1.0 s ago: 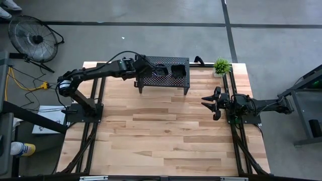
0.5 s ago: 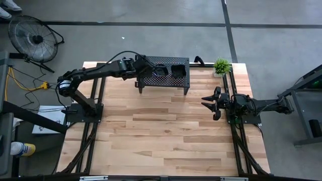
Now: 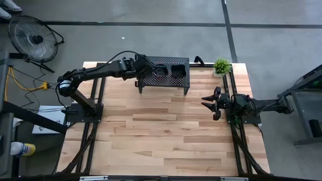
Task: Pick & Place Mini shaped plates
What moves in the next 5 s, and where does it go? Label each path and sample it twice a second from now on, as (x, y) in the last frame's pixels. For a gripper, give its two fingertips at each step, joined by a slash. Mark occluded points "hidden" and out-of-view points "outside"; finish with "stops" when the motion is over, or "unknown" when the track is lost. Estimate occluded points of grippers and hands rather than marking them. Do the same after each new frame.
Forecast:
robot's left gripper: (145, 68)/(145, 70) (146, 69)/(146, 72) (149, 74)/(148, 79) (150, 98)/(150, 98) (137, 110)/(137, 110) (121, 112)/(121, 112) (119, 115)/(119, 115) (121, 115)/(121, 115) (127, 106)/(127, 106) (127, 103)/(127, 103) (127, 103)/(127, 103)

